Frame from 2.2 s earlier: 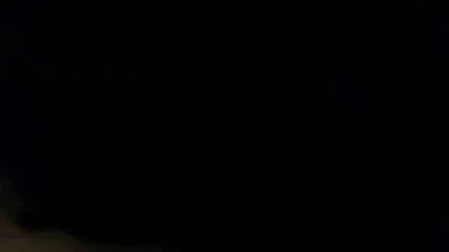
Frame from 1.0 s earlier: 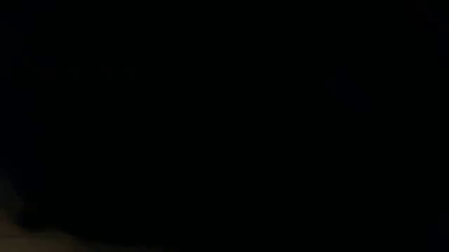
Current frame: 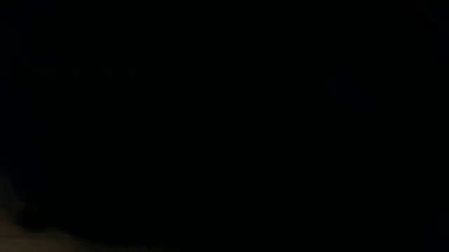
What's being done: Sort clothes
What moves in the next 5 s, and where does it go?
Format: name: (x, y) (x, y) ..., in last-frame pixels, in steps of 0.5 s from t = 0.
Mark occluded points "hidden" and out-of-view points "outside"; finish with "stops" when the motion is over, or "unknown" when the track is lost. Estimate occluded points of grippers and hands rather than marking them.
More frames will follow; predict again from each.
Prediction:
black garment: (229, 122) (229, 122) (229, 122) (229, 122) (229, 122) (229, 122) (237, 120) (309, 102) (336, 94) (363, 86) (371, 81)

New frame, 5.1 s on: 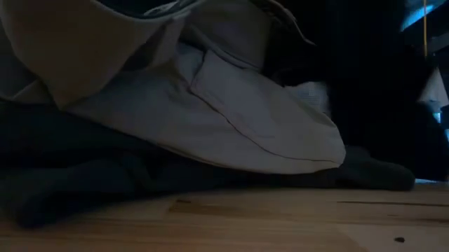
black garment: (372, 80) (324, 59) (320, 57) hidden hidden hidden hidden hidden hidden hidden hidden
khaki trousers: (166, 77) (169, 80) (170, 82) (172, 91) (174, 102) (175, 107) (176, 108) stops

